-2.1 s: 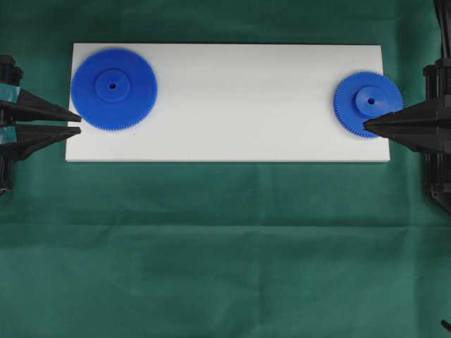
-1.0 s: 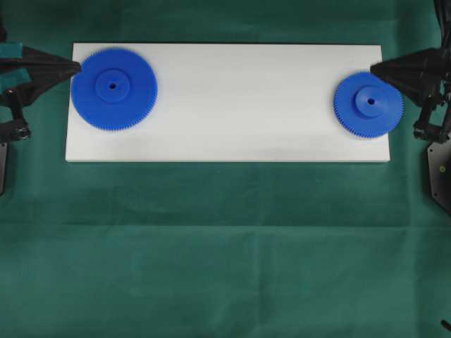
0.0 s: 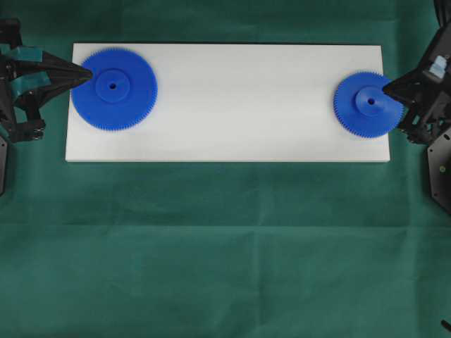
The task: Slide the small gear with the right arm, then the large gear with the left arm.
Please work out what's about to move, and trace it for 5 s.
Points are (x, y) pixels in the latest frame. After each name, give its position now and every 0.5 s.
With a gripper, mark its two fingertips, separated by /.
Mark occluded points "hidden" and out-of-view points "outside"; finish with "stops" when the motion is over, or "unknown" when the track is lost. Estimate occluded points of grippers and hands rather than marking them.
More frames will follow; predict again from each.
large blue gear: (113, 89) (113, 89) (113, 89) (113, 89) (113, 89) (113, 89) (110, 90) (105, 91) stops
small blue gear: (369, 104) (369, 104) (368, 104) (364, 102) (325, 90) (285, 77) (220, 78) (180, 82) (178, 84) (194, 79) (231, 72)
robot's right gripper: (382, 100)/(395, 82) (372, 105)/(385, 89) (366, 110)/(380, 94) (364, 108)/(378, 93) (355, 106)/(369, 91) (294, 89)/(307, 73) (200, 82)/(210, 63) (175, 92)/(183, 72) (175, 93)/(183, 73) (179, 90)/(187, 70) (236, 76)/(246, 57)

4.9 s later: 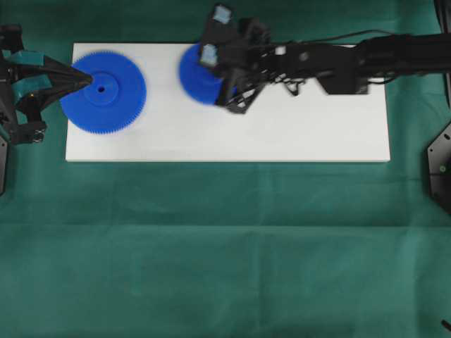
small blue gear: (212, 73) (285, 68) (330, 87) (350, 95) (358, 97) stops
robot's left gripper: (90, 75)/(90, 75) (90, 75)/(90, 75) (90, 75)/(90, 75) (90, 74)/(90, 74) (90, 74)/(90, 74) (90, 75)/(90, 75) (88, 69)/(88, 69) (111, 83)/(111, 83) (110, 81)/(110, 81) (105, 84)/(105, 84) (98, 88)/(98, 88)
robot's right gripper: (213, 80)/(222, 60) (288, 78)/(300, 61) (334, 98)/(348, 83) (359, 105)/(373, 91) (355, 86)/(370, 70) (370, 68)/(385, 50) (368, 70)/(381, 52) (365, 73)/(379, 55) (366, 75)/(379, 58) stops

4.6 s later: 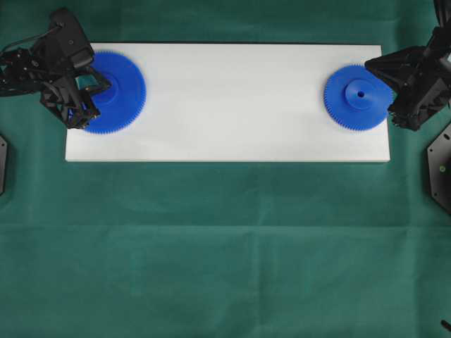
large blue gear: (103, 92) (108, 89) (113, 87) (144, 78) (237, 70) (288, 84) (299, 90) (299, 91) (245, 83) (165, 68) (120, 84)
small blue gear: (359, 97) (359, 97) (359, 97) (359, 97) (359, 97) (362, 98) (373, 101) stops
robot's left gripper: (104, 84)/(104, 84) (97, 88)/(97, 88) (97, 88)/(97, 88) (135, 71)/(135, 71) (242, 69)/(242, 69) (293, 88)/(293, 88) (302, 92)/(302, 92) (301, 92)/(301, 92) (245, 81)/(245, 81) (158, 68)/(158, 68) (105, 88)/(105, 88)
robot's right gripper: (366, 76)/(379, 58) (365, 77)/(379, 59) (365, 77)/(378, 59) (365, 78)/(378, 60) (365, 80)/(378, 62) (364, 84)/(377, 66) (364, 85)/(377, 67) stops

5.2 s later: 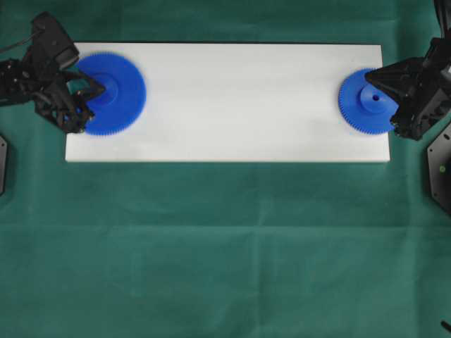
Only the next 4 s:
large blue gear: (104, 93) (99, 100) (97, 104) stops
robot's left gripper: (95, 96)/(95, 96) (97, 97)/(97, 97) (102, 89)/(102, 89) (95, 82)/(95, 82) (102, 102)/(102, 102) (106, 121)/(106, 121) (95, 118)/(95, 118) (90, 117)/(90, 117) (90, 120)/(90, 120)
robot's right gripper: (366, 88)/(378, 71) (366, 88)/(378, 70) (366, 88)/(378, 71) (367, 88)/(379, 70) (360, 97)/(369, 77) (357, 141)/(359, 117) (360, 146)/(362, 122) stops

